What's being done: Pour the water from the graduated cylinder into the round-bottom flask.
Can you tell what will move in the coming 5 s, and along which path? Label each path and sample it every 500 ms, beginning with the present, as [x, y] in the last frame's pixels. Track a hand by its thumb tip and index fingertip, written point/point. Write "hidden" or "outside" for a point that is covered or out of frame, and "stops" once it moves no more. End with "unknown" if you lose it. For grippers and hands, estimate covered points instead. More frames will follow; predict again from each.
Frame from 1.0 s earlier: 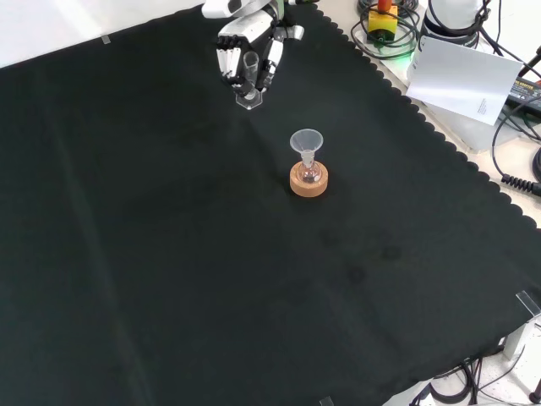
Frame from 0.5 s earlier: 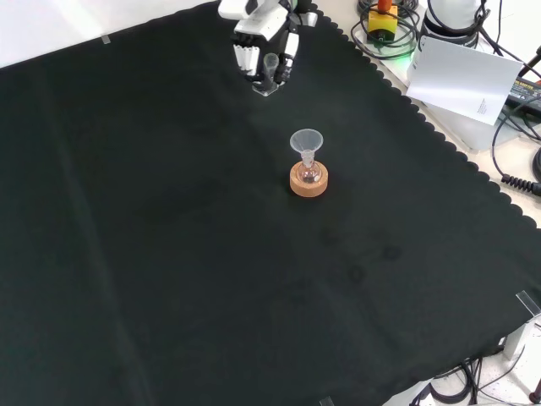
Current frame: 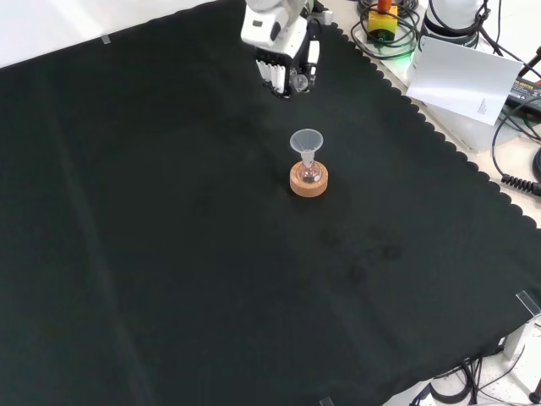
clear graduated cylinder: [292, 79] [293, 88] [294, 96] [295, 101] [297, 101] [299, 101] [302, 104] [301, 104] [298, 100] stops
five-fingered robot hand: [304, 84]/[287, 93] [305, 91]/[288, 103] [306, 97]/[289, 113] [307, 101]/[289, 119] [308, 101]/[290, 119] [310, 100]/[292, 118] [313, 101]/[295, 119] [312, 101]/[294, 118] [309, 96]/[292, 114] stops

